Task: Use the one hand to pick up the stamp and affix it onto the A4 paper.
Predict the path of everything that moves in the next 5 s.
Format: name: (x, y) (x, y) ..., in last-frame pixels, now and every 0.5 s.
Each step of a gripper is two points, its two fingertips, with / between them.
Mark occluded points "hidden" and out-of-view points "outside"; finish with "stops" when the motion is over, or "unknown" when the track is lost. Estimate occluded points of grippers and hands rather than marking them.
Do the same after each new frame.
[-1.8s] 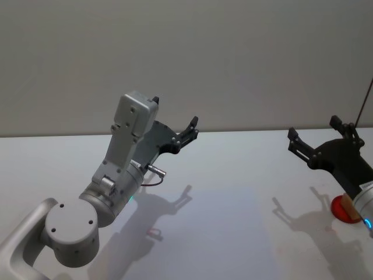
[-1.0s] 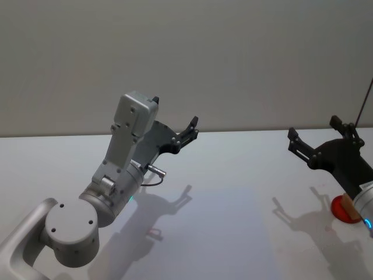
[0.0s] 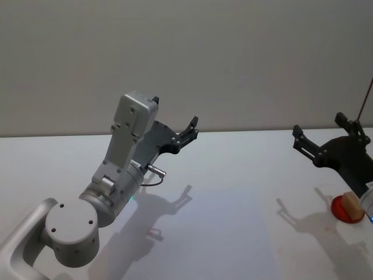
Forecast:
wooden stamp: (353, 206) (353, 206) (353, 206) (353, 206) (353, 206) (353, 206) (353, 206) (353, 206) (353, 206) (355, 205) (353, 198)
robot's right gripper: (296, 131)/(336, 119) (316, 142)/(357, 130) (336, 159)/outside (344, 170)/outside (347, 182)/outside (348, 193)/outside (346, 200)/outside (339, 202)/outside (338, 203)/(365, 197) (350, 200)/(360, 198) (352, 194)/(360, 193)

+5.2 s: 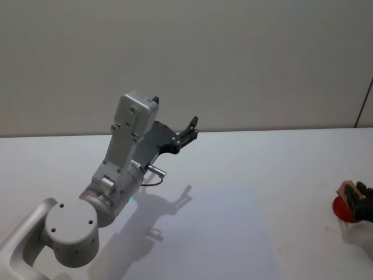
wooden stamp: (351, 195) (322, 191) (271, 207) (221, 220) (196, 227) (191, 235) (187, 243) (188, 245) (190, 246) (192, 247) (193, 247)
robot's right gripper: (348, 190)/(356, 188) (320, 187)/(328, 185) (267, 205)/(274, 200) (214, 219)/(220, 214) (187, 225)/(194, 219) (181, 232)/(188, 225) (180, 242)/(186, 234) (185, 247)/(190, 239) (187, 247)/(192, 239) (189, 249)/(194, 241) (192, 253)/(197, 245)

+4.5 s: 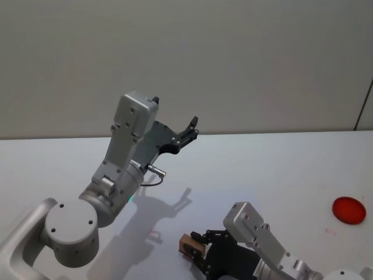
wooden stamp: (192, 247) (193, 247) (194, 247) (193, 214) (222, 189) (266, 180) (302, 184) (338, 187) (361, 191) (360, 195) (353, 200)
robot's right gripper: (189, 249)/(194, 241) (192, 253)/(197, 245) (189, 248)/(195, 241) (185, 214)/(191, 207) (218, 187)/(225, 181) (269, 176)/(276, 171) (316, 179)/(324, 175) (346, 185)/(354, 181) (359, 190)/(367, 186) (357, 194)/(365, 190) (348, 199)/(356, 194)

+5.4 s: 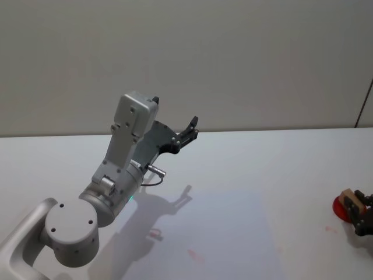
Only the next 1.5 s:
robot's right gripper: (347, 201)/(355, 197) (344, 202)/(356, 196) (338, 196)/(366, 183) (338, 177)/outside

